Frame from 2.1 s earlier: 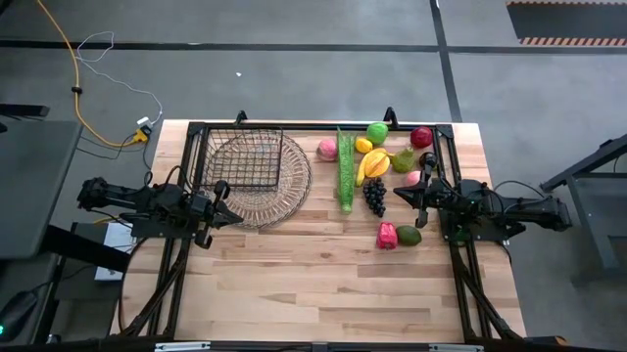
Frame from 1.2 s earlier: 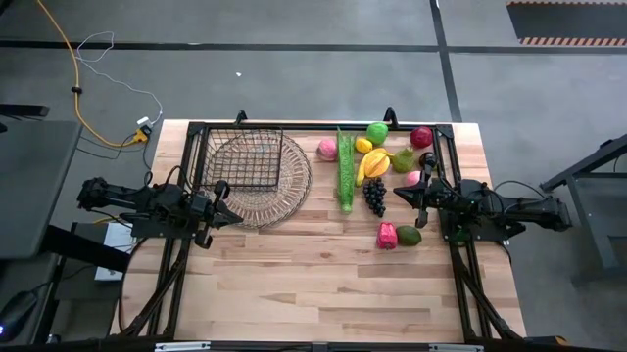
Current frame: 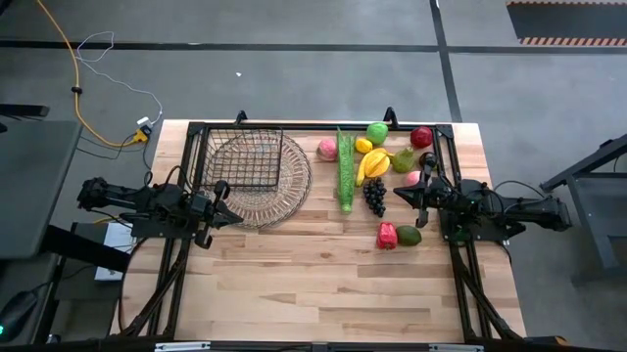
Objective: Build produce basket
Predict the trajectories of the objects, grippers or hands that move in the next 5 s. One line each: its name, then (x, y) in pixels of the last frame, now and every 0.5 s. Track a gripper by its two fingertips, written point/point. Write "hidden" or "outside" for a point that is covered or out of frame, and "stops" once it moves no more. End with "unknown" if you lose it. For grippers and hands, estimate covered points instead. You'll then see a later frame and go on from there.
green pear: (404, 161) (404, 161) (404, 161) (404, 161) (404, 161) (397, 158) (387, 152) (376, 146) (368, 158) (359, 174) (352, 177)
robot's left gripper: (243, 221)/(243, 221) (243, 221)/(243, 221) (243, 221)/(243, 221) (243, 221)/(243, 221) (243, 221)/(243, 221) (243, 221)/(243, 221) (243, 221)/(243, 221) (243, 221)/(243, 221) (243, 221)/(243, 221) (238, 210)/(238, 210) (252, 191)/(252, 200)
robot's right gripper: (393, 190)/(393, 190) (405, 167)/(405, 167) (406, 151)/(417, 149) (409, 145)/(419, 147) (406, 146)/(416, 147) (409, 144)/(414, 145) (411, 143)/(412, 143) (388, 130)/(388, 130) (365, 154)/(365, 154) (360, 163)/(360, 162) (353, 161)/(353, 161)

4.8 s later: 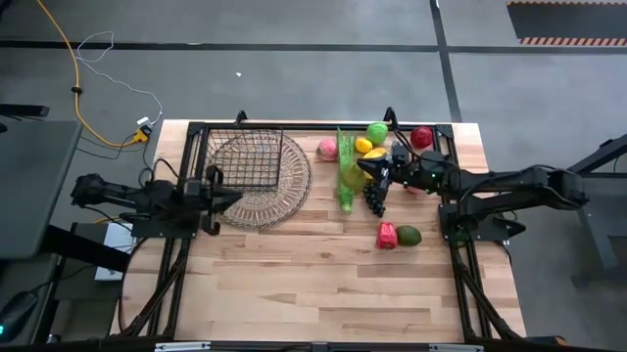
green pear: (355, 176) (350, 179) (346, 182) (341, 186) (338, 189) (338, 189) (336, 192) (331, 199) (326, 204) stops
robot's left gripper: (244, 194)/(244, 196) (261, 177)/(267, 194) (279, 173)/(286, 193) (285, 162)/(294, 181) (289, 168)/(296, 188) (299, 175)/(304, 201) (313, 183)/(319, 209) (324, 186)/(329, 212) (327, 191)/(330, 218) (327, 197)/(328, 224) (328, 198)/(329, 221)
robot's right gripper: (356, 161)/(356, 161) (351, 162)/(351, 162) (350, 166)/(350, 166) (342, 175)/(342, 175) (342, 175)/(342, 175) (342, 175)/(342, 175) (342, 181)/(342, 181) (327, 190)/(327, 190) (317, 197)/(317, 197) stops

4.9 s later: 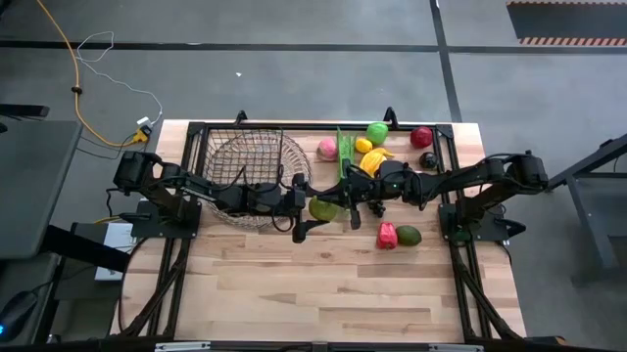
green pear: (324, 207) (314, 197) (280, 173) (248, 143) hidden hidden hidden hidden hidden hidden (234, 161)
robot's left gripper: (328, 198)/(329, 221) (319, 189)/(323, 211) (282, 163)/(293, 183) (240, 138)/(258, 150) (223, 147)/(243, 152) (224, 150)/(244, 154) (222, 150)/(242, 151) (225, 151)/(244, 153) (225, 148)/(245, 151) (224, 147)/(246, 151) (238, 125)/(261, 135)
robot's right gripper: (317, 196)/(317, 196) (317, 194)/(317, 185) (326, 189)/(328, 175) (327, 177)/(331, 164) stops

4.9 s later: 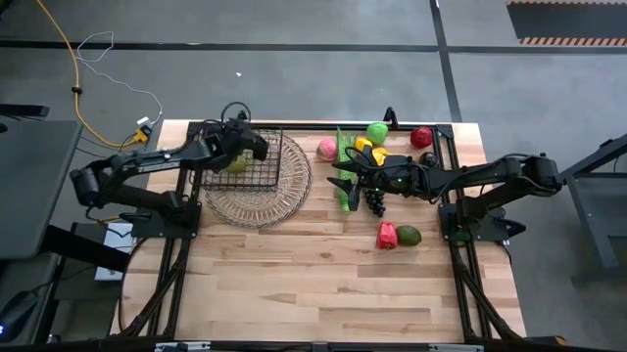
yellow starfruit: (376, 164) (376, 164) (376, 164) hidden (376, 164) (376, 164) hidden hidden (363, 150) (319, 172) (306, 179)
robot's left gripper: (236, 129)/(259, 137) (250, 137)/(268, 150) (251, 141)/(268, 157) (268, 153)/(275, 178) (268, 153)/(275, 178) (268, 153)/(275, 178) (268, 154)/(275, 178) (268, 154)/(275, 178) (268, 154)/(275, 179) (273, 159)/(276, 185) (289, 163)/(292, 191)
robot's right gripper: (328, 177)/(332, 165) (328, 177)/(333, 165) (332, 171)/(338, 159) (356, 157)/(366, 152) (370, 159)/(381, 157) (374, 161)/(382, 160) (381, 162)/(388, 161) (387, 160)/(387, 160) (366, 151)/(366, 151) (325, 172)/(325, 172) (314, 179)/(314, 178)

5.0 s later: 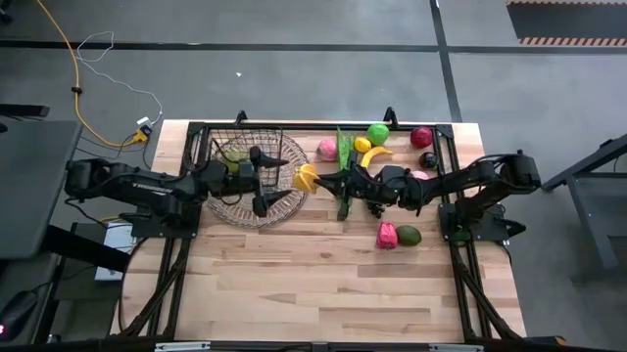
yellow starfruit: (306, 179) (306, 180) (306, 178) (306, 178) (306, 177) (306, 175) (306, 173) (288, 169) (272, 163) (267, 155) (262, 146)
robot's left gripper: (289, 163)/(292, 191) (299, 173)/(300, 199) (299, 177)/(300, 187) (299, 179)/(299, 188) (306, 175)/(308, 186) (306, 178)/(307, 181) (303, 177)/(304, 177) (284, 170)/(284, 170) (266, 170)/(266, 171) (264, 174)/(264, 174) (257, 151)/(257, 152)
robot's right gripper: (314, 179)/(314, 178) (314, 179)/(314, 179) (314, 178)/(314, 178) (314, 178)/(314, 178) (315, 177)/(315, 177) (315, 177)/(315, 177) (317, 177)/(319, 170) (327, 181)/(333, 165) (342, 188)/(346, 171) (359, 187)/(362, 170) (361, 183)/(365, 166)

